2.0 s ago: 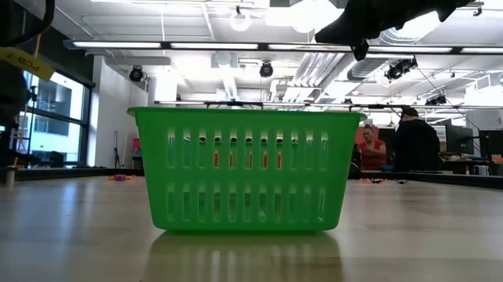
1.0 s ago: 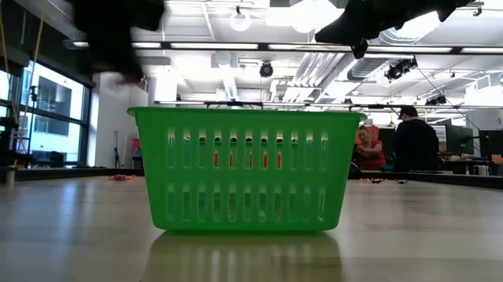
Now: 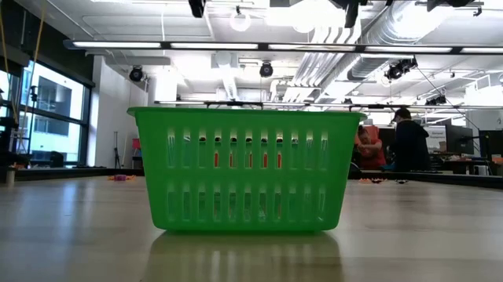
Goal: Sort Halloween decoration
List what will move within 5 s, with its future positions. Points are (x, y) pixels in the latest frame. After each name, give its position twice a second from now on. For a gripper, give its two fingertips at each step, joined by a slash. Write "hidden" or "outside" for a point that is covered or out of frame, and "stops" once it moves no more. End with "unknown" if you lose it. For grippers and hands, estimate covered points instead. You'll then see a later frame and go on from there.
robot's left gripper: outside (249, 13)/(249, 12) (260, 138)/(261, 138) (254, 161)/(257, 158) (246, 85)/(251, 70) outside outside outside (165, 88)/(165, 88) (124, 148)/(126, 148) (109, 168)/(125, 168)
robot's right gripper: outside outside outside/(309, 1) (308, 2)/(308, 3) (308, 1)/(308, 2) outside outside outside outside (308, 3)/(309, 3) (309, 19)/(309, 20)

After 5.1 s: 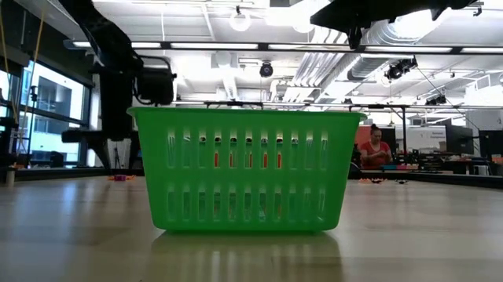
purple Halloween ring: (119, 178) (150, 125) (181, 72) (209, 32) (222, 46) (235, 61) (245, 72) hidden hidden hidden hidden
robot's left gripper: (111, 173)/(128, 173) (113, 182)/(122, 182) (135, 149)/(136, 149) (210, 8)/(210, 7) outside outside (248, 103)/(248, 103) (241, 172)/(241, 172) (240, 168)/(239, 169) (237, 66)/(238, 58) outside
robot's right gripper: (310, 21)/(310, 22) (310, 23)/(310, 24) (310, 23)/(310, 24) outside outside outside outside outside outside outside outside

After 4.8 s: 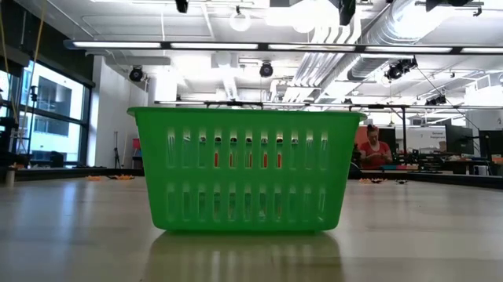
robot's left gripper: outside outside outside outside outside outside outside outside (155, 67)/(154, 66) (241, 2)/(241, 2) outside
robot's right gripper: outside outside outside (303, 8)/(302, 9) (303, 13)/(303, 14) (304, 15)/(303, 16) (304, 19)/(304, 20) (305, 20)/(304, 21) (304, 19)/(304, 20) (303, 3)/(303, 4) outside

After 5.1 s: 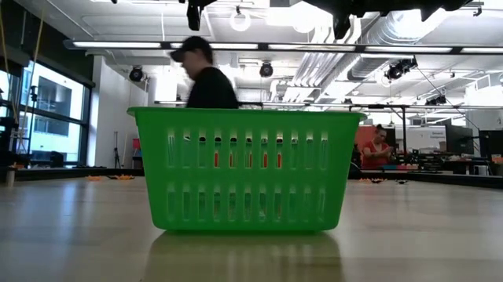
robot's left gripper: outside (255, 53)/(255, 53) (252, 160)/(252, 160) (249, 164)/(249, 164) (252, 108)/(254, 102) outside (221, 0)/outside (221, 2)/outside (221, 11)/outside stops
robot's right gripper: outside (302, 1)/(302, 2) (302, 3)/(302, 4) (302, 3)/(302, 4) (302, 2)/(302, 3) outside outside (302, 17)/(303, 21) (369, 114)/(387, 115) (394, 166)/(416, 167) (392, 183)/(413, 184)

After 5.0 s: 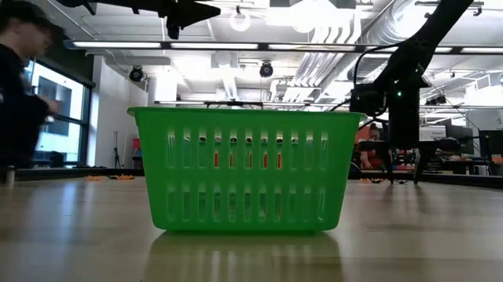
black Halloween ring: (402, 182) (386, 181) (381, 181) (382, 181) (385, 181) (381, 168) hidden hidden (283, 14) (268, 89) hidden
robot's left gripper: (221, 11)/outside (220, 14)/(222, 1) (220, 14)/(222, 1) (220, 14)/(222, 0) (220, 14)/(222, 1) outside outside outside outside outside outside
robot's right gripper: (392, 183)/(413, 184) (384, 179)/(403, 180) (377, 176)/(391, 178) (378, 183)/(391, 185) (381, 181)/(388, 182) (378, 165)/(379, 165) (316, 67)/(316, 67) outside outside (266, 94)/(266, 94) (260, 151)/(262, 151)

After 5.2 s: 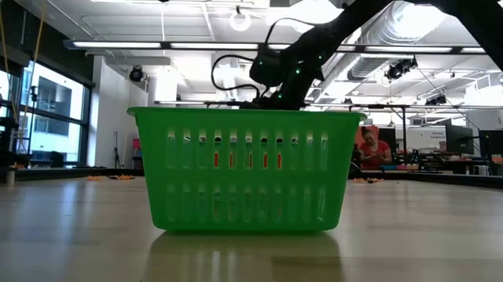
robot's left gripper: outside outside outside outside (213, 19)/(217, 6) (125, 132)/(135, 134) (115, 159)/(128, 161) (107, 171)/(121, 174) (96, 175)/(109, 178) (100, 177)/(113, 181) (110, 177)/(118, 179)
robot's right gripper: (260, 155)/(265, 157) (252, 113)/(260, 118) (278, 38)/(283, 48) outside outside outside/(285, 4) outside/(285, 9) stops

